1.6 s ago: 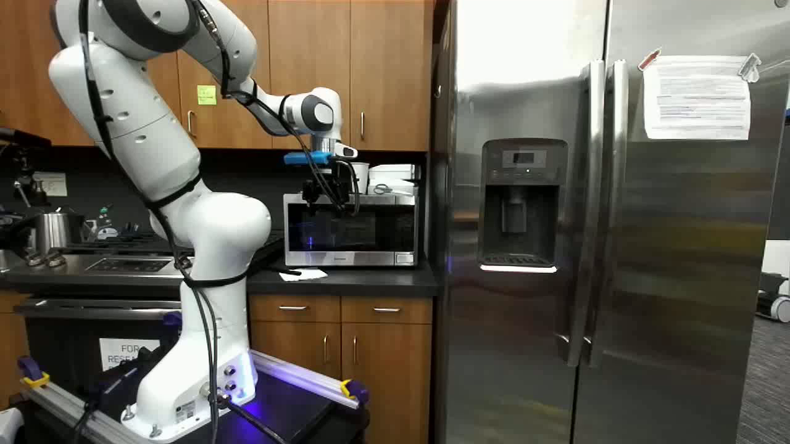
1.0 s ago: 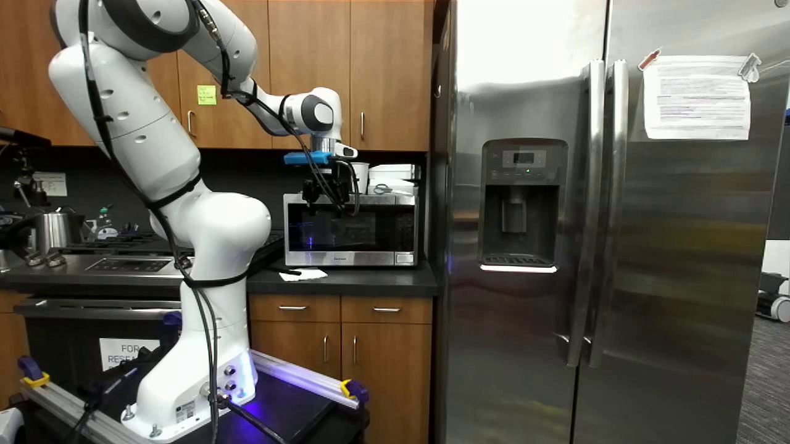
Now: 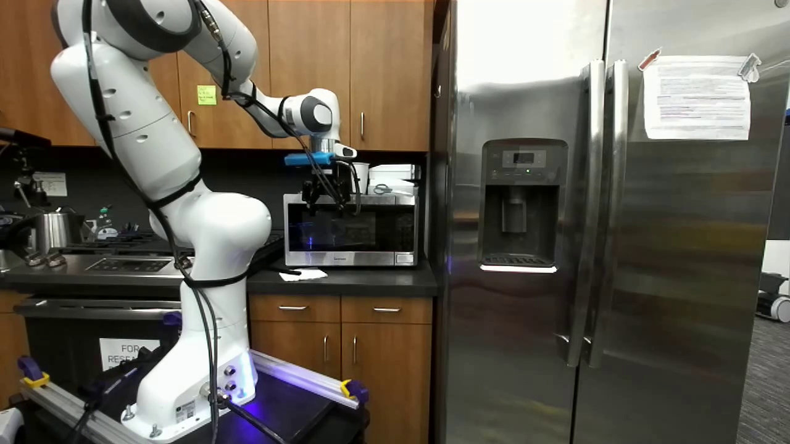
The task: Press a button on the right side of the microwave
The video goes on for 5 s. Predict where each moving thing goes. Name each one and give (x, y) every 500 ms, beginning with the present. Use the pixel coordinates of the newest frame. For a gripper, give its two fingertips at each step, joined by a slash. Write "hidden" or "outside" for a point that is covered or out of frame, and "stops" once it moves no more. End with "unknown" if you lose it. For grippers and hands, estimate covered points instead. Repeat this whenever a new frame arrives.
gripper: (339, 217)/(315, 216) (345, 219)/(318, 219) (344, 219)/(319, 219) (336, 224)/(313, 224) (347, 217)/(326, 218) (355, 214)/(332, 217) (360, 223)/(341, 226) (343, 227)/(339, 227) (330, 226)/(330, 226) (327, 239)/(327, 239) (339, 242)/(338, 242)

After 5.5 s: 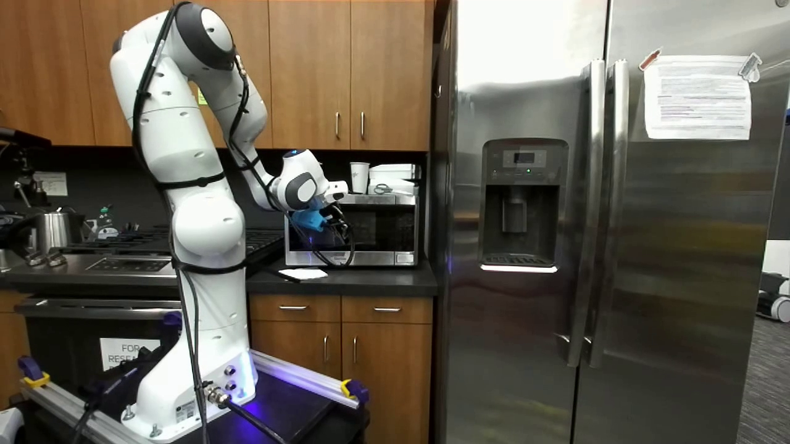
gripper: (347, 241)/(347, 241) (356, 236)/(356, 235) (352, 225)/(352, 225) (348, 229)/(348, 229) (354, 226)/(354, 225) (366, 224)/(366, 224) (376, 224)/(376, 224) (384, 232)/(384, 232) (385, 228)/(385, 228) stops

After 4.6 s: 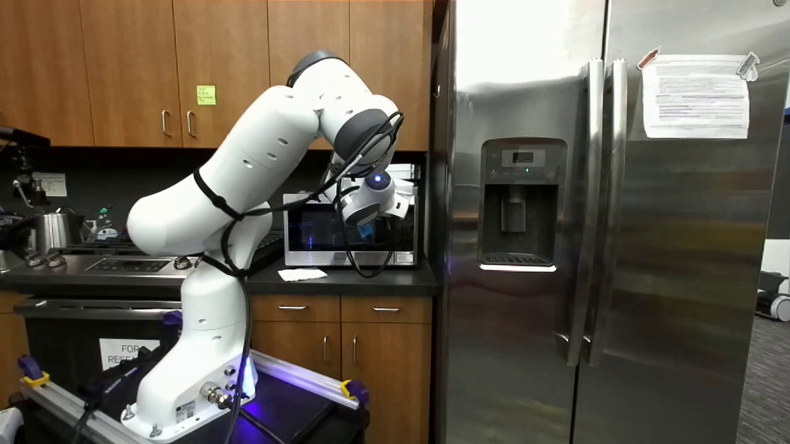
gripper: (384, 223)/(384, 223) (385, 225)/(385, 225) (386, 229)/(386, 229) (393, 230)/(392, 230) (393, 232)/(393, 232) (392, 233)/(392, 233) (396, 232)/(395, 231) (394, 232)/(394, 231) (397, 235)/(397, 235) (401, 234)/(401, 233) (402, 231)/(402, 231)

